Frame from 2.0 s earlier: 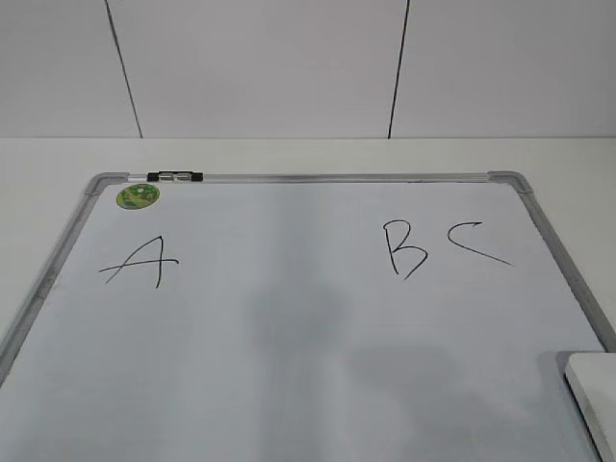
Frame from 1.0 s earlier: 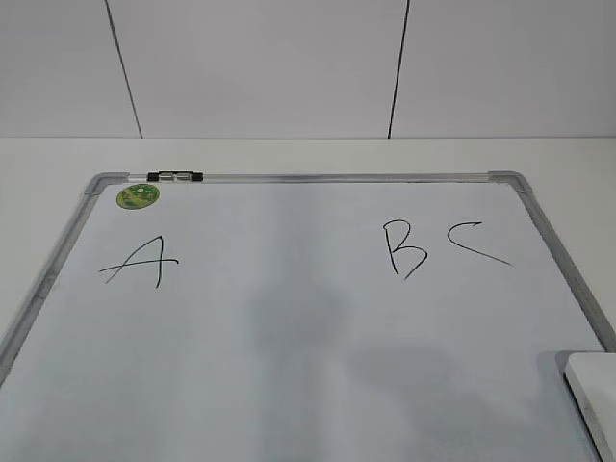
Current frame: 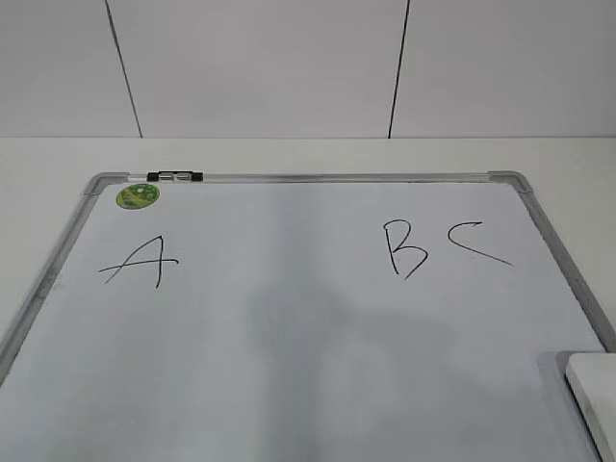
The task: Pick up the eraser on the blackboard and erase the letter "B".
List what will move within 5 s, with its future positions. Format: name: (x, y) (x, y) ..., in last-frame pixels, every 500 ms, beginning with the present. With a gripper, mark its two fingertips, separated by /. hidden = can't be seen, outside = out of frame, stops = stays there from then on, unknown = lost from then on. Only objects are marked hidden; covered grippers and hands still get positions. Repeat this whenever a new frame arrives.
robot's left gripper: outside outside outside (36, 239)/(61, 241) (58, 255)/(80, 257) (71, 272)/(92, 274) (77, 274)/(98, 276) (83, 277)/(92, 278) (87, 277)/(90, 277) stops

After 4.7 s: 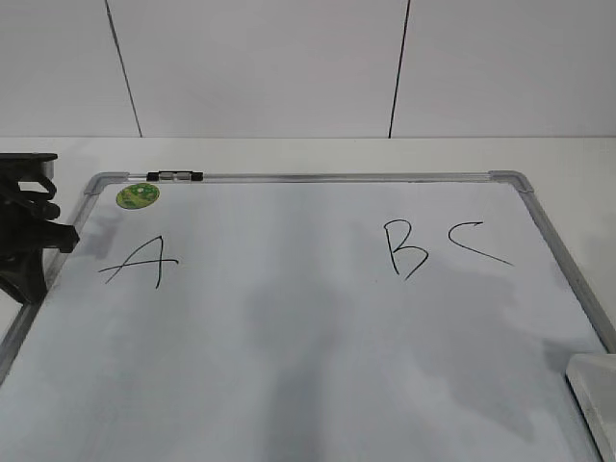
white eraser: (612, 414) (612, 414) (612, 414) (612, 414) (612, 414) (612, 414) (613, 414) (614, 389) (554, 300) (458, 242) (433, 235)
robot's right gripper: outside outside (605, 425)/outside (597, 421)/outside (594, 423)/outside (592, 436)/outside (597, 434)/outside (599, 400)/outside (527, 302)/(588, 300) (416, 227)/(464, 223) (389, 238)/(432, 234)

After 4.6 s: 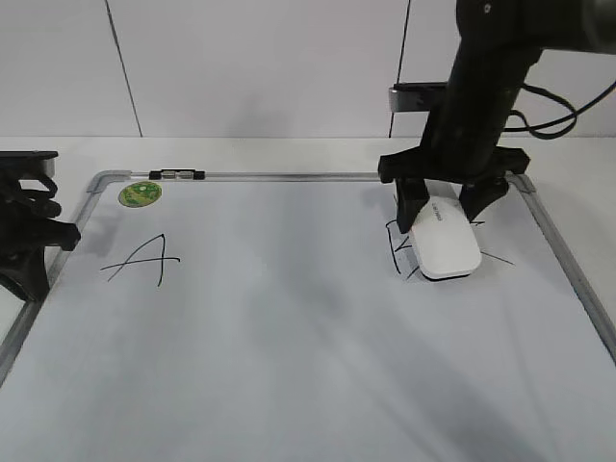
white eraser: (438, 233) (432, 236) (426, 238) (421, 241) stops
robot's right gripper: (404, 227)/(450, 223) (388, 238)/(431, 234) (387, 239)/(431, 235) (382, 234)/(434, 228) (380, 236)/(430, 227) (386, 235)/(430, 226) (386, 235)/(430, 226) (383, 236)/(431, 226) stops

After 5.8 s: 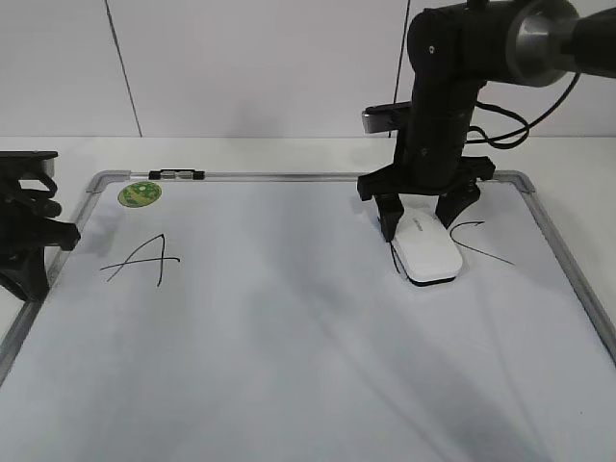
white eraser: (421, 241) (421, 241) (407, 245) (390, 248) (397, 245) (409, 242) (408, 243) (420, 239) (406, 244) (365, 256) (434, 191)
robot's right gripper: (386, 236)/(433, 227) (388, 236)/(431, 227) (384, 238)/(426, 230) (349, 251)/(390, 240) (385, 234)/(427, 230) (374, 240)/(415, 232) (338, 255)/(380, 242) (397, 232)/(440, 226) (380, 238)/(422, 230) (325, 260)/(367, 247) (383, 168)/(430, 164)

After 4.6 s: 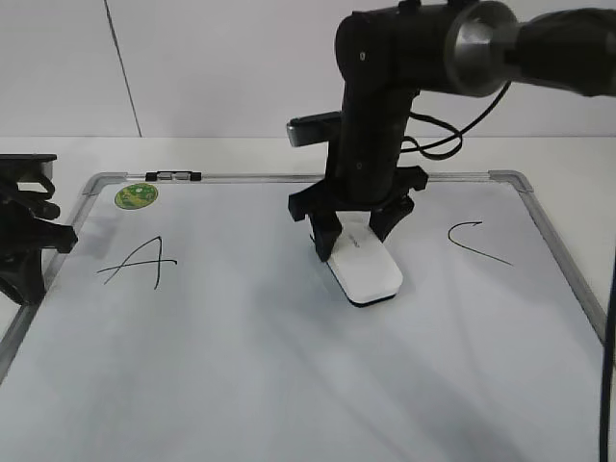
white eraser: (356, 259) (465, 170) (584, 214) (591, 278) (561, 265) (559, 268) (558, 270) (559, 270) (558, 275) stops
robot's right gripper: (323, 254)/(365, 241) (430, 154)/(479, 152) (546, 201)/(600, 204) (555, 272)/(609, 274) (527, 254)/(578, 253) (523, 255)/(572, 254) (521, 262)/(571, 260) (525, 263)/(575, 260) (525, 266)/(586, 266) (516, 172)/(572, 174) (509, 166)/(563, 171)

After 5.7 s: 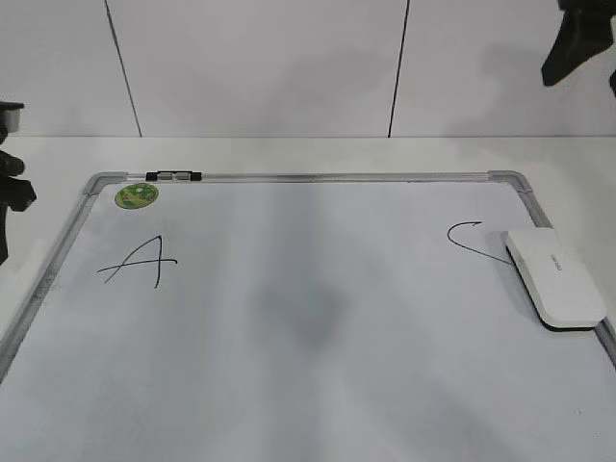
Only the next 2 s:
robot's left gripper: (39, 238)/(63, 241) (11, 198)/(38, 200) outside outside outside
robot's right gripper: (545, 81)/(605, 90) outside outside stops

